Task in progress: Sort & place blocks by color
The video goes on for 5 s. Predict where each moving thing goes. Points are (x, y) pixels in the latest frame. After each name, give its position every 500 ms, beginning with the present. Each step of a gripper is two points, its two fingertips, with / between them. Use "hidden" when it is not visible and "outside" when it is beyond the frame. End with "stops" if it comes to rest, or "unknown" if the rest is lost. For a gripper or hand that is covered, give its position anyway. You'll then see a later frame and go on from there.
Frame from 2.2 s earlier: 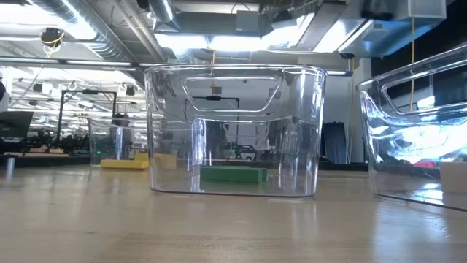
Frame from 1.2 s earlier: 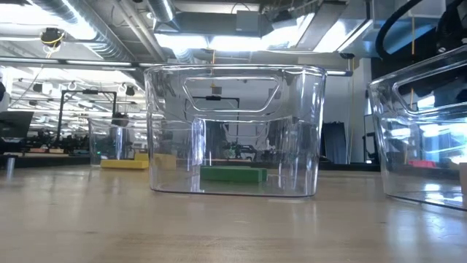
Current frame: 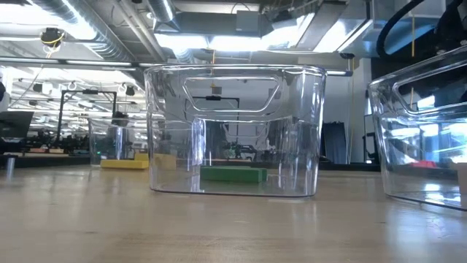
robot's right gripper: outside outside outside/(252, 10) outside outside outside outside/(268, 0) outside/(268, 3) outside/(268, 5) outside/(268, 5) outside/(269, 9)

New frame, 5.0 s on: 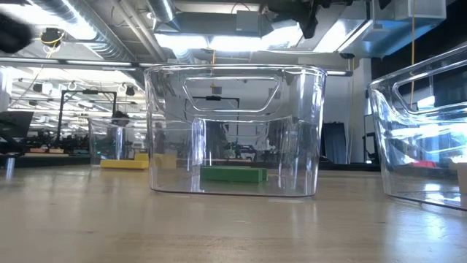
tan wooden block: hidden hidden (179, 7) (205, 7) (228, 6) (239, 0) (252, 1) (316, 7) (331, 5) hidden hidden
robot's left gripper: outside (173, 1)/outside (183, 8)/outside (190, 9)/outside (241, 2)/outside outside (246, 1)/outside (185, 2)/outside (165, 8)/outside stops
robot's right gripper: outside/(269, 9) outside/(269, 11) outside/(268, 9) outside/(267, 12) outside/(233, 4) outside outside outside/(300, 9) outside/(319, 5) outside outside

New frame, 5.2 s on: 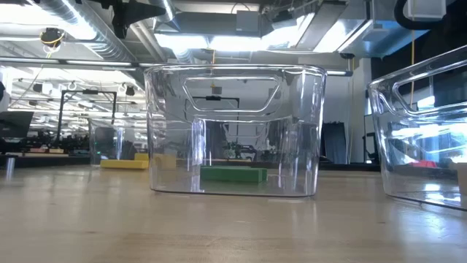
robot's left gripper: (165, 11)/outside (165, 12)/outside (165, 7)/outside (165, 4)/outside outside outside outside (132, 12)/(132, 12) (124, 37)/(124, 37) (122, 51)/(122, 51) (122, 55)/(122, 55)
robot's right gripper: outside outside outside/(434, 37) outside/(305, 16) outside outside outside outside outside outside outside/(326, 5)

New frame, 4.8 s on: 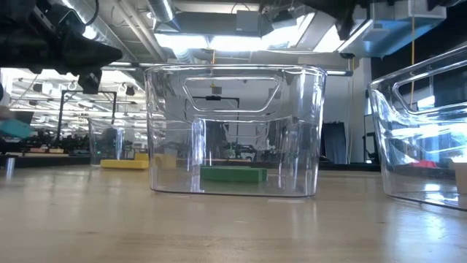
robot's right gripper: outside/(300, 2) (363, 13)/(363, 14) (376, 37)/(376, 37) (377, 61)/(376, 62) stops

